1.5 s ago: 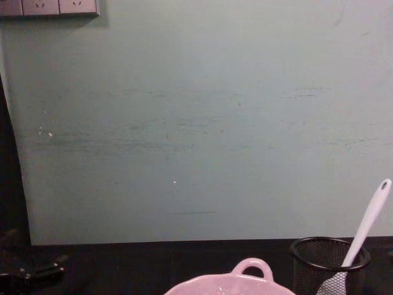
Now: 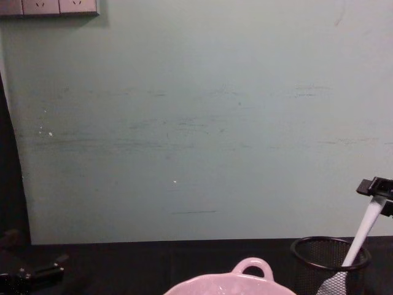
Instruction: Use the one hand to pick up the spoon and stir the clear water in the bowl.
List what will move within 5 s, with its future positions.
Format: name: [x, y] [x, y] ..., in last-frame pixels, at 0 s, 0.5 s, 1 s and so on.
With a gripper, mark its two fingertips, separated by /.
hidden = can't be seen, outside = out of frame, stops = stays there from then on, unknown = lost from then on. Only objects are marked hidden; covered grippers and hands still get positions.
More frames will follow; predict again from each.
white silicone spatula: [352, 254] [348, 220] [344, 186] [340, 161] [336, 142] [325, 141] [223, 213] [206, 258] [205, 260] [213, 257] [204, 259]
robot's right gripper: [365, 187]/[384, 205] [376, 188]/[380, 193] [363, 132]/[369, 134] [336, 65]/[341, 65] [335, 63]/[340, 63] [322, 60]/[327, 61] [219, 120]/[225, 120] [197, 178]/[203, 176] [182, 184]/[189, 183] [233, 172]/[239, 171] [238, 175]/[244, 173]

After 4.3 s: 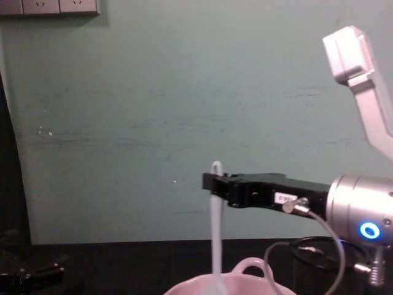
white silicone spatula: [217, 256] [207, 258] [198, 261] [198, 259] [255, 246] [242, 260] [176, 262] [223, 254] [273, 243] [210, 267] [232, 263]
robot's right gripper: [207, 178]/[213, 177] [248, 174]/[254, 172] [194, 186]/[200, 184] [190, 180]/[196, 179] [258, 167]/[264, 166] [226, 175]/[233, 173] [164, 175]/[171, 173] [219, 173]/[226, 172] [268, 164]/[274, 163] [200, 180]/[207, 178] [166, 175]/[173, 174]

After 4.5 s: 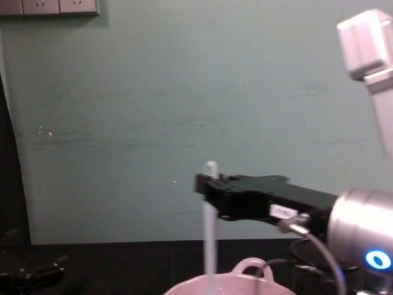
white silicone spatula: [210, 267] [232, 263] [253, 259] [267, 255] [250, 252] [233, 249] [239, 249] [195, 266] [198, 261] [261, 253] [261, 261]
robot's right gripper: [200, 180]/[207, 178] [166, 175]/[173, 174] [243, 160]/[250, 159] [249, 176]/[256, 174] [163, 176]/[171, 175] [201, 168]/[208, 168] [251, 166]/[258, 165] [184, 182]/[191, 181] [176, 176]/[182, 175] [265, 171]/[271, 171] [252, 176]/[258, 175]

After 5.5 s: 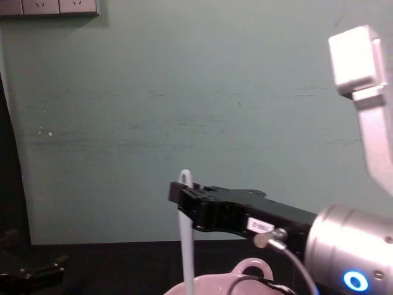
white silicone spatula: [189, 276] [228, 263] [244, 258] [222, 265] [200, 272] [239, 262] [249, 264] [201, 267] [233, 188] [303, 163] [334, 198]
robot's right gripper: [176, 189]/[183, 188] [187, 183]/[194, 182] [266, 171]/[272, 171] [233, 184]/[240, 183] [180, 190]/[188, 189] [224, 177]/[230, 176] [250, 174]/[256, 173] [179, 183]/[187, 182] [217, 104]/[224, 104] [311, 65]/[318, 65] [335, 121]/[342, 121]

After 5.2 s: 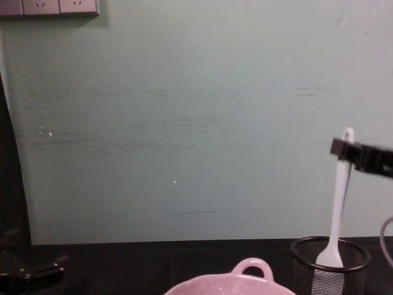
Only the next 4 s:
white silicone spatula: [336, 223] [343, 238] [354, 255] [358, 258] stops
robot's right gripper: [339, 146]/[345, 147] [358, 171]/[364, 173] [369, 179]/[387, 191] outside outside outside outside outside outside

